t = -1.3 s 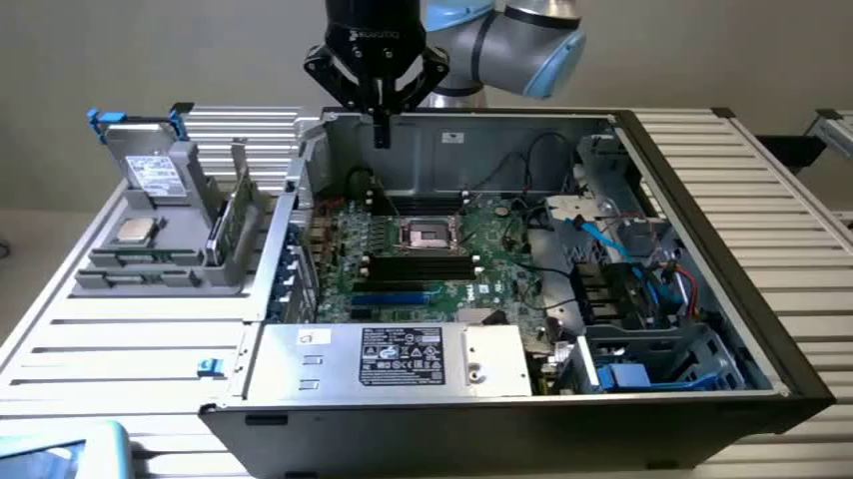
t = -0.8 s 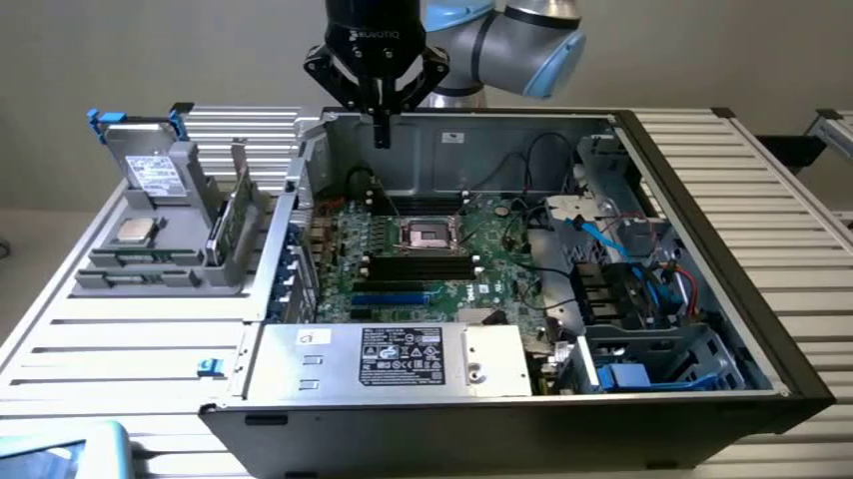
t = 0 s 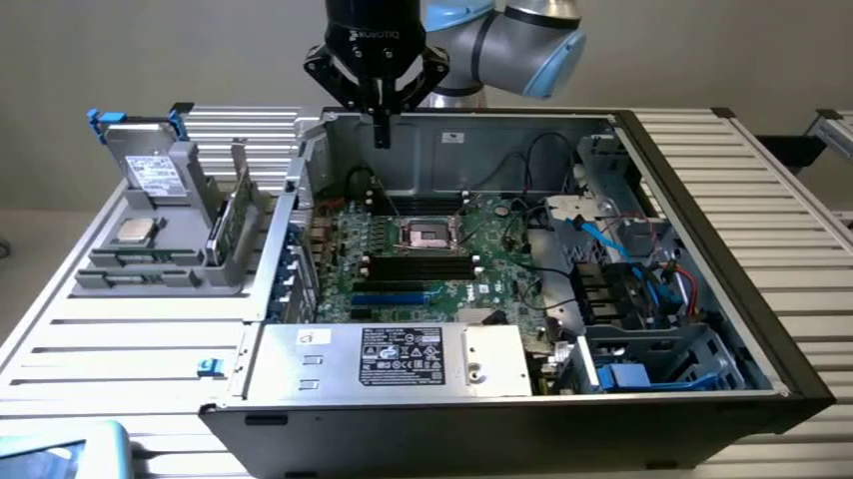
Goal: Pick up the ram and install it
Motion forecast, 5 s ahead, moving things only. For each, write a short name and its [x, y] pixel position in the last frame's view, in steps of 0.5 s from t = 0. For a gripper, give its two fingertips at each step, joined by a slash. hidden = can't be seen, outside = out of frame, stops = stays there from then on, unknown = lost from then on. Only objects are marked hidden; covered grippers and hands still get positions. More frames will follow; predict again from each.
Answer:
gripper: [384, 140]/[383, 140] [376, 140]/[376, 140] [360, 141]/[360, 141] [340, 141]/[339, 141] [318, 141]/[317, 141] [295, 141]/[295, 141] [273, 141]/[272, 141] [250, 141]/[250, 141] [228, 143]/[227, 143] [205, 144]/[205, 144] [183, 144]/[182, 144]

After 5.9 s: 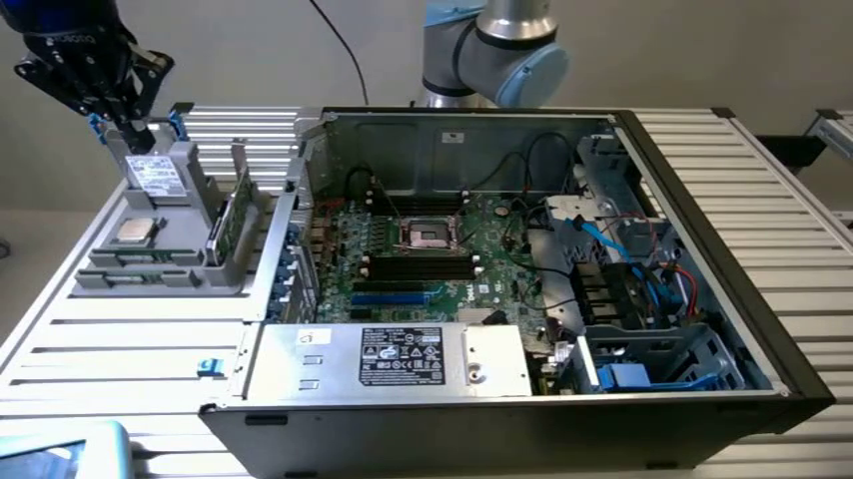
gripper: [142, 146]/[142, 146] [120, 147]/[119, 147] [97, 148]/[96, 148] [79, 148]/[79, 148] stops

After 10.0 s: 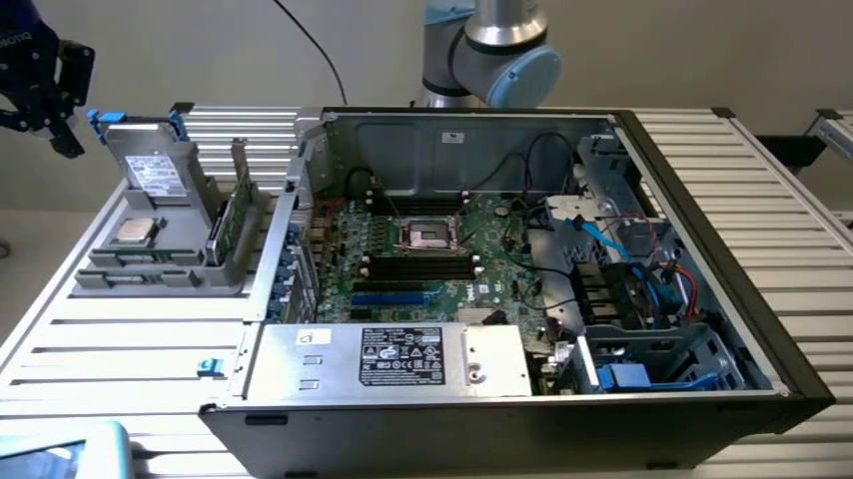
gripper: [71, 151]/[71, 152] [70, 153]/[70, 153] [71, 153]/[70, 154] [72, 154]/[72, 154] [74, 154]/[74, 154] [75, 154]/[74, 154] [75, 154]/[74, 154] [80, 149]/[69, 160] [84, 145]/[64, 164] [90, 150]/[67, 172] [94, 157]/[72, 179]

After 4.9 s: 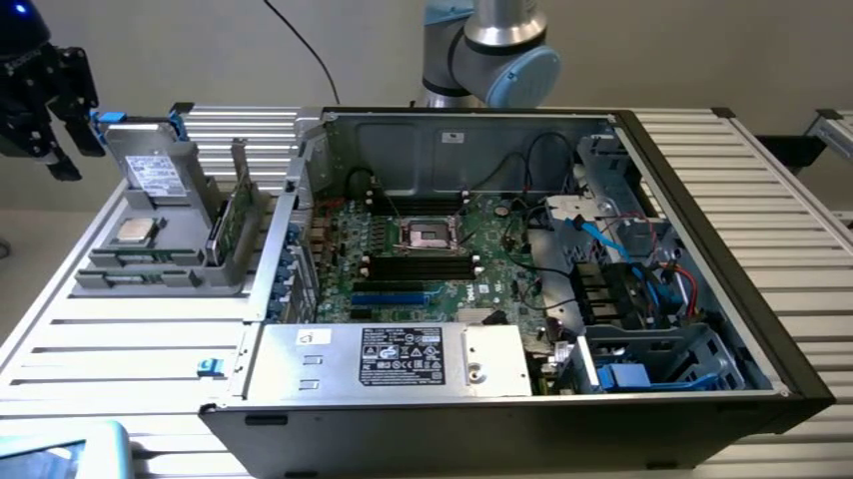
gripper: [93, 156]/[71, 178] [98, 162]/[76, 185] [104, 169]/[83, 191] [107, 176]/[88, 198] [110, 183]/[91, 206] [114, 190]/[95, 212] [118, 196]/[100, 218] [121, 202]/[104, 225] [123, 211]/[106, 234] [129, 217]/[112, 241] [133, 223]/[116, 246]

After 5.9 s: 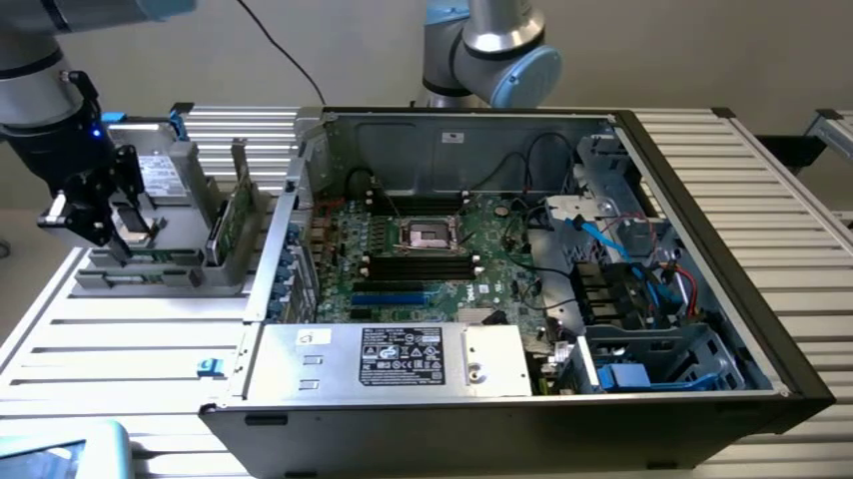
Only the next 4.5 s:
gripper: [139, 233]/[123, 256] [141, 240]/[126, 263] [145, 246]/[130, 269] [149, 251]/[134, 274] [152, 255]/[137, 279] [153, 259]/[139, 282] [153, 261]/[139, 285] [153, 263]/[139, 287] [152, 268]/[143, 284] [149, 274]/[146, 278]

